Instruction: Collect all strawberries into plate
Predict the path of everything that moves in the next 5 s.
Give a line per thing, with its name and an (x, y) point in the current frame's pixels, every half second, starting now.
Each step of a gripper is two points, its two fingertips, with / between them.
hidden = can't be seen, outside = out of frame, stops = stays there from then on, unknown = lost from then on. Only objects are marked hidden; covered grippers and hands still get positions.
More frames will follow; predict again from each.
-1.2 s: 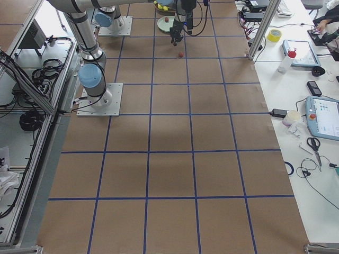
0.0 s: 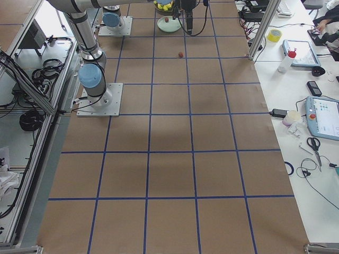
red strawberry: (174, 19) (172, 23) (171, 27) stops
red strawberry: (181, 55) (181, 55) (181, 55) (181, 55) (181, 55) (181, 55) (182, 51) (183, 46) (181, 34) (178, 26) (174, 24)
robot's left gripper: (172, 16)/(173, 20) (171, 16)/(174, 23) (172, 25)/(177, 31) (174, 37)/(182, 41) (175, 47)/(185, 51) (175, 52)/(185, 55) (179, 54)/(182, 55) (182, 47)/(185, 48) (180, 32)/(182, 35) (177, 23)/(178, 26) (173, 19)/(173, 21)

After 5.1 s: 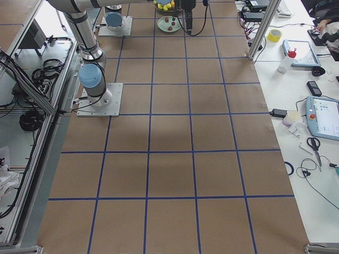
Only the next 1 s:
robot's left gripper: (173, 18)/(173, 21) (177, 10)/(177, 16) outside/(183, 2)

